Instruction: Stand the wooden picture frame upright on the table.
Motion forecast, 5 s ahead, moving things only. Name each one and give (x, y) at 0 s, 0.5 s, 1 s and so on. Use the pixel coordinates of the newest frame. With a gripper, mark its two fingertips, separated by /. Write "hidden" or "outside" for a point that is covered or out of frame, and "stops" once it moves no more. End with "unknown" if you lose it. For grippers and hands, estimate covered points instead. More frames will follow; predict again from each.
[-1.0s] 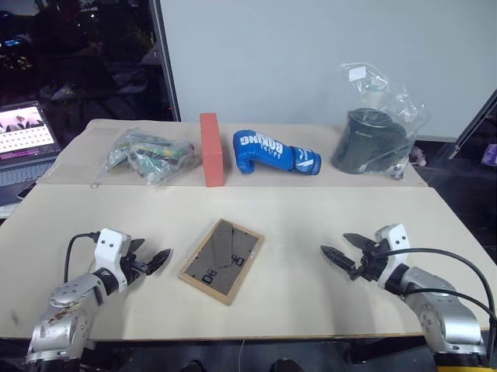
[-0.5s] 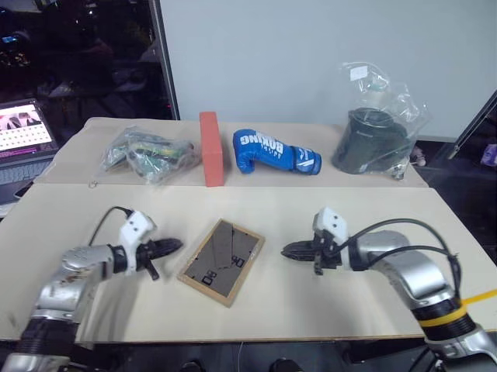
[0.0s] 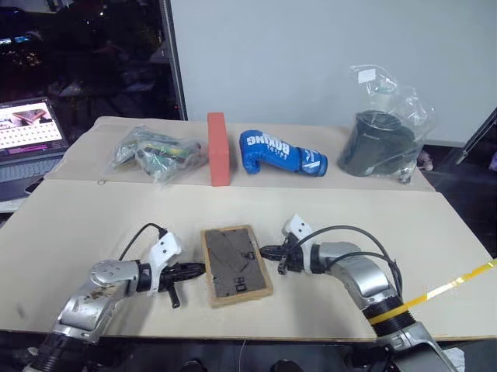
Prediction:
wooden picture frame: (236, 265) (241, 265) (238, 263) (239, 263) (238, 263) (235, 264) (242, 263) (241, 262) (231, 239) (245, 234) (244, 226)
left gripper: (207, 269)/(205, 267) (194, 259)/(192, 257) (209, 260)/(207, 258) (207, 277)/(206, 275) (196, 262)/(193, 260) (209, 281)/(205, 283) (235, 278)/(227, 284) (244, 284)/(238, 288) (234, 262)/(228, 267) (247, 256)/(241, 260) (246, 248)/(240, 253)
right gripper: (259, 252)/(260, 250) (276, 281)/(279, 279) (269, 284)/(272, 282) (269, 263)/(271, 261) (279, 263)/(281, 261) (287, 269)/(288, 267) (270, 274)/(273, 272) (272, 275)/(274, 273) (278, 236)/(283, 224) (235, 243)/(241, 225) (247, 236)/(258, 216)

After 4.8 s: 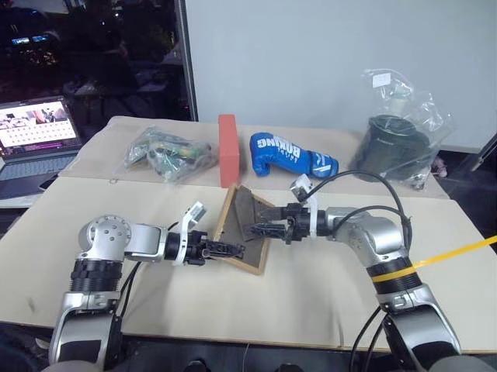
wooden picture frame: (243, 229) (245, 222) (252, 213) (259, 204) (265, 198) (266, 206) (269, 206) (281, 197) (299, 186) (294, 200) (299, 204)
left gripper: (245, 251)/(238, 256) (248, 244)/(242, 249) (253, 234)/(245, 242) (257, 224)/(248, 235) (262, 216)/(250, 232) (263, 225)/(247, 241) (236, 221)/(227, 229) (217, 235)/(211, 228) (214, 267)/(207, 244) (215, 269)/(209, 247) (212, 262)/(200, 239)
right gripper: (249, 229)/(257, 214) (244, 245)/(259, 219) (271, 217)/(276, 211) (298, 189)/(293, 203) (313, 167)/(302, 198) (291, 175)/(289, 198) (288, 181)/(289, 198) (289, 194)/(292, 202) (287, 213)/(294, 208) (281, 228)/(288, 224) (300, 243)/(308, 238)

